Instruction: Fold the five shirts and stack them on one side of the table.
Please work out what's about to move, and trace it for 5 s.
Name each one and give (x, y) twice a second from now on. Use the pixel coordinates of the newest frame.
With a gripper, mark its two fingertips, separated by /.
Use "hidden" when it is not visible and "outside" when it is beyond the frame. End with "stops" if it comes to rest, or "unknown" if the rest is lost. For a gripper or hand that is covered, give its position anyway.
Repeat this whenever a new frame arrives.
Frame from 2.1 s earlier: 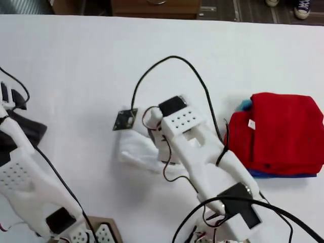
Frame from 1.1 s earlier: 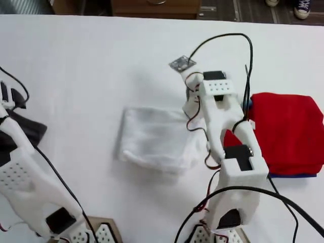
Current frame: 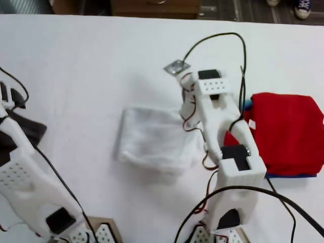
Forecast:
white folded shirt: (159, 139) (162, 135) (165, 131) (167, 128) (166, 132) (166, 133) stops
left gripper: (24, 107)/(7, 105) (24, 107)/(7, 105) (24, 107)/(7, 105) (24, 107)/(7, 105) (26, 107)/(8, 104) (34, 106)/(15, 103) (65, 124)/(50, 110) (102, 146)/(92, 120) (138, 168)/(135, 131) (137, 158)/(134, 134) (137, 148)/(133, 137)
right gripper: (189, 114)/(195, 111) (194, 108)/(199, 104) (198, 101)/(203, 98) (200, 96)/(205, 93) (198, 102)/(208, 98) (191, 94)/(208, 88) (200, 92)/(219, 85) (214, 91)/(233, 85) (228, 91)/(247, 85) (229, 94)/(247, 89) (229, 97)/(248, 92)

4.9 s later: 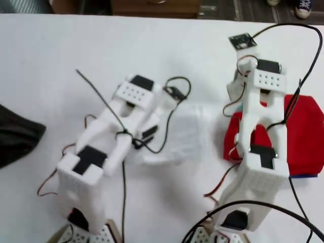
white folded shirt: (164, 134) (164, 134) (164, 134) (164, 134) (163, 135) (162, 136) (161, 139) (161, 140) (160, 139) (160, 140) (159, 143)
left gripper: (137, 148)/(133, 138) (124, 139)/(118, 130) (61, 98)/(47, 94) (15, 116)/(4, 115) stops
right gripper: (229, 97)/(248, 92) (226, 95)/(245, 90) (209, 84)/(227, 77) (166, 110)/(171, 96) (165, 123)/(163, 105) (164, 125)/(162, 108) (163, 127)/(160, 113) (164, 125)/(160, 109) (157, 121)/(153, 106) (157, 124)/(153, 109) (156, 128)/(152, 116)

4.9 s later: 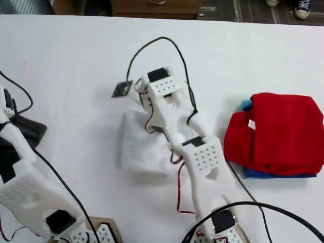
white folded shirt: (159, 143) (158, 144) (159, 150) (162, 147) (173, 135) (192, 114) (215, 108) (246, 113) (272, 120) (277, 125) (282, 129)
left gripper: (14, 117)/(4, 117) (14, 117)/(4, 117) (14, 117)/(4, 117) (14, 117)/(4, 117) (18, 117)/(7, 117) (24, 115)/(14, 115) (31, 112)/(21, 112) (40, 109)/(30, 109) (44, 108)/(33, 107) stops
right gripper: (155, 128)/(152, 115) (157, 129)/(155, 119) (157, 127)/(155, 120) (163, 121)/(162, 114) (177, 116)/(178, 109) (198, 109)/(202, 103) (222, 108)/(227, 102) (253, 110)/(259, 106) (281, 117)/(287, 113) (289, 124)/(295, 121) (297, 131)/(304, 127)

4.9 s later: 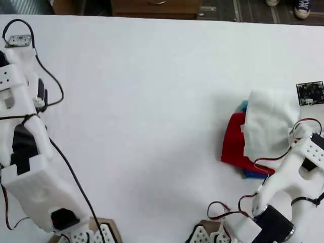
black shirt with white print: (11, 136) (11, 136) (11, 136) (11, 136) (11, 136) (11, 136) (12, 134) (14, 129) (52, 134) (97, 142) (112, 144)
left gripper: (44, 109)/(34, 108) (47, 116)/(35, 114) (4, 119)/(0, 120) outside outside outside outside (33, 93)/(27, 94) (76, 105)/(71, 103) (118, 123)/(112, 119) (77, 115)/(54, 111)
right gripper: (296, 130)/(301, 127) (302, 136)/(314, 128) (228, 133)/(246, 121) (181, 151)/(192, 140) (165, 153)/(172, 147) (165, 153)/(172, 147) (170, 150)/(177, 144) (182, 142)/(190, 136) (192, 136)/(201, 131) (195, 135)/(205, 131) (186, 135)/(195, 129)

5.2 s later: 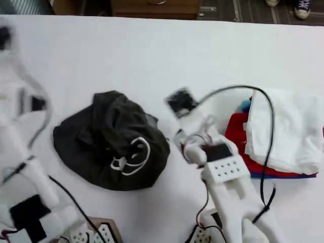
black shirt with white print: (112, 143) (112, 143) (114, 142) (117, 140) (122, 134) (123, 133) (124, 133) (124, 133) (124, 133) (123, 133) (118, 133)
left gripper: (44, 104)/(10, 101) outside outside outside (38, 161)/(24, 158) (97, 114)/(77, 108) (126, 105)/(112, 97) (139, 103)/(128, 98) (147, 101)/(139, 97) (126, 92)/(120, 91) (67, 91)/(62, 91)
right gripper: (180, 136)/(188, 129) (111, 133)/(119, 121) (103, 120)/(110, 109) (134, 95)/(139, 90) (158, 84)/(165, 78) (179, 82)/(191, 74) (208, 87)/(224, 77) (226, 102)/(244, 93) (239, 116)/(259, 106) (233, 118)/(252, 108) (204, 106)/(222, 95)

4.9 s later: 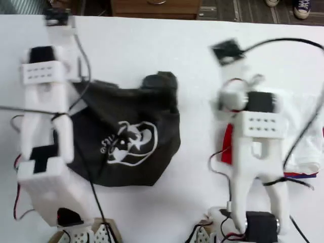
black shirt with white print: (120, 132) (108, 135) (105, 140) (105, 143) (104, 146) stops
left gripper: (77, 84)/(71, 84) (28, 116)/(23, 116) (21, 133)/(16, 134) (22, 134)/(17, 134) (24, 137)/(18, 137) (28, 143)/(20, 141) (30, 146)/(21, 143) stops
right gripper: (217, 110)/(235, 99) (155, 87)/(169, 76) (118, 110)/(129, 98) (129, 114)/(135, 108) (135, 119)/(143, 112) (150, 112)/(162, 104) (153, 111)/(167, 103) (142, 117)/(153, 110) (138, 120)/(149, 112) (141, 120)/(151, 113) (142, 121)/(149, 115)

